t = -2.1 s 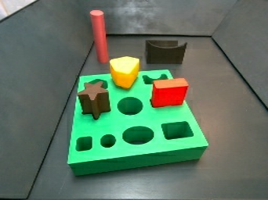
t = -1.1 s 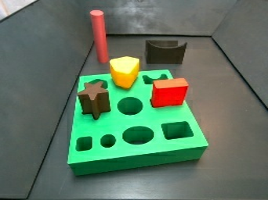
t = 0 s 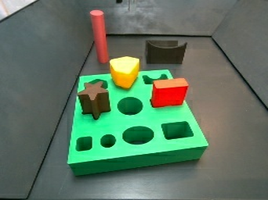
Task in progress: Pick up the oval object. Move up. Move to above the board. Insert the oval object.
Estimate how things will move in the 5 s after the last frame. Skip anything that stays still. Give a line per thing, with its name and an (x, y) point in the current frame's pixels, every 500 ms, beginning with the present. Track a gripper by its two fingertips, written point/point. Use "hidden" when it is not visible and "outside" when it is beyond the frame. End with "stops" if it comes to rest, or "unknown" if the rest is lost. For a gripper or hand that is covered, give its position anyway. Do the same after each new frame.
red oval peg: (100, 37) (100, 37) (100, 37) (100, 37) (100, 36) (100, 36) (101, 34) (103, 32) (102, 22) (96, 12) (92, 4)
gripper: (132, 13)/(120, 6) (121, 22)/(113, 13) (114, 25)/(109, 15) (107, 26)/(102, 16) (104, 29)/(99, 18) (100, 30)/(97, 24) (100, 28)/(98, 23) (102, 27)/(99, 22) (101, 15)/(99, 10) (95, 3)/outside outside

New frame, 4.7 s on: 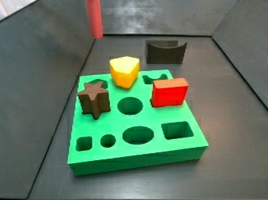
red oval peg: (93, 8) (92, 2) (102, 0) (122, 0) (135, 0) (133, 0) (132, 9) (134, 40) (135, 65) (135, 84) (135, 100)
gripper: outside outside outside outside outside outside outside (151, 20)/(122, 22) (151, 56)/(124, 59) (146, 78)/(118, 81) (152, 92)/(123, 95)

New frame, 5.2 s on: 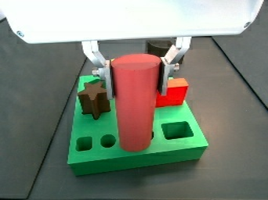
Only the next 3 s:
red oval peg: (136, 101) (137, 99) (137, 93) (137, 93) (136, 94) (136, 96) (135, 99)
gripper: (153, 92)/(123, 94) (153, 87)/(125, 89) (153, 79)/(125, 82) (151, 77)/(123, 79) (149, 81)/(122, 83) (157, 82)/(131, 84) (147, 86)/(122, 88)

